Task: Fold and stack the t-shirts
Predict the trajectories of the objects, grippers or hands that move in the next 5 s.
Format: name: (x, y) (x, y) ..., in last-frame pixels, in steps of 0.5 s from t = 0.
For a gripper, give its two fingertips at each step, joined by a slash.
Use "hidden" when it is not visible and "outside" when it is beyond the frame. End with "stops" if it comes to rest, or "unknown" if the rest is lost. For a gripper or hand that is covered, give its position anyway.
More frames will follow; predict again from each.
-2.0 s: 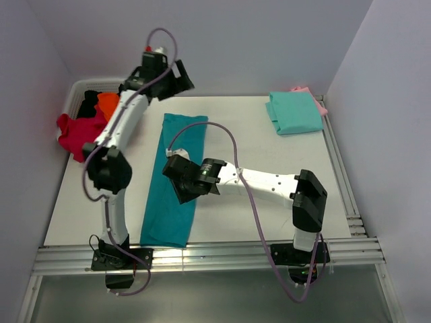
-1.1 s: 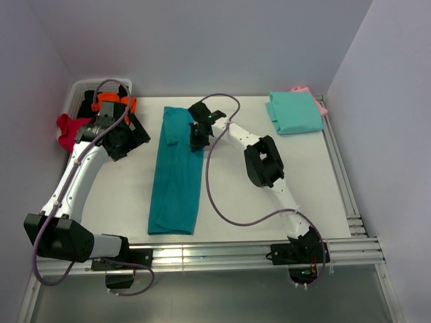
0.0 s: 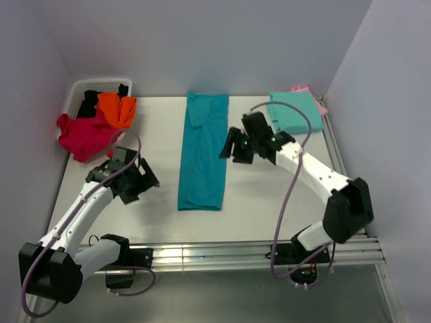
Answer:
dark teal t-shirt: (204, 152) (204, 152) (204, 152) (204, 153) (205, 154) (206, 144) (205, 140) stops
robot's left gripper: (139, 197)/(158, 185) (161, 205)/(180, 194) (168, 206)/(184, 196) (178, 203)/(182, 201) (178, 201)/(178, 201) (183, 171)/(183, 171) (184, 146)/(184, 146) (171, 134)/(187, 121) (161, 157)/(178, 143) (170, 174)/(188, 162) (168, 175)/(183, 165)
robot's right gripper: (220, 157)/(233, 161) (222, 203)/(235, 207) (213, 206)/(224, 209) (217, 207)/(217, 207) (225, 208)/(225, 208) (226, 186)/(226, 186) (228, 160)/(228, 160) (219, 124)/(238, 129) (225, 157)/(245, 164) (212, 168)/(231, 174) (210, 167)/(229, 173)

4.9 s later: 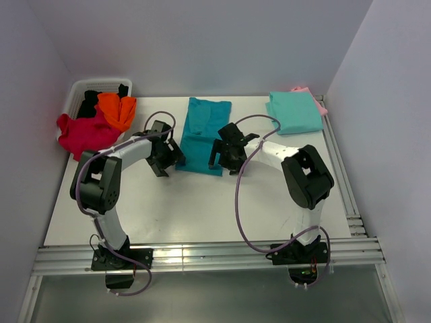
dark teal t-shirt: (204, 137) (204, 137) (205, 140) (204, 157) (205, 160) (206, 154) (206, 154) (205, 152) (204, 149) (224, 129) (259, 112)
robot's left gripper: (168, 175)/(184, 165) (172, 172)/(183, 165) (181, 166)/(181, 166) (178, 181)/(178, 181) (178, 173)/(178, 173) (172, 128)/(189, 117) (159, 147)/(176, 135) (155, 157)/(173, 145) (149, 160)/(168, 147) (144, 168)/(164, 154) (145, 173)/(164, 160)
robot's right gripper: (210, 167)/(230, 173) (211, 167)/(224, 172) (218, 172)/(218, 172) (228, 186)/(228, 186) (232, 180)/(232, 180) (224, 130)/(243, 136) (233, 146)/(253, 153) (219, 145)/(237, 151) (219, 142)/(219, 142) (230, 115)/(230, 115) (265, 96)/(265, 96)

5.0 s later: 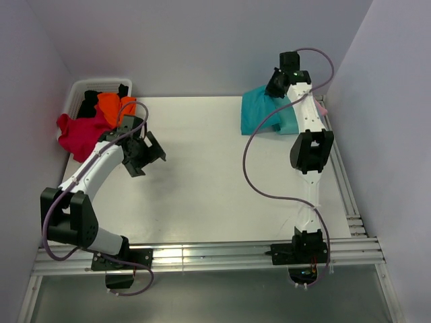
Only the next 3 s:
dark teal t-shirt: (262, 110) (280, 101) (288, 110) stops
robot's left gripper: (145, 173)/(164, 160) (155, 179)/(175, 168) (160, 174)/(180, 164) (157, 167)/(177, 156) (151, 151)/(172, 142) (147, 146)/(169, 137) (140, 139)/(162, 130)
robot's right gripper: (266, 94)/(266, 94) (292, 85)/(292, 85) (305, 97)/(320, 110) (284, 95)/(303, 108) (265, 111)/(288, 120) (272, 114)/(297, 122) (275, 114)/(300, 122)

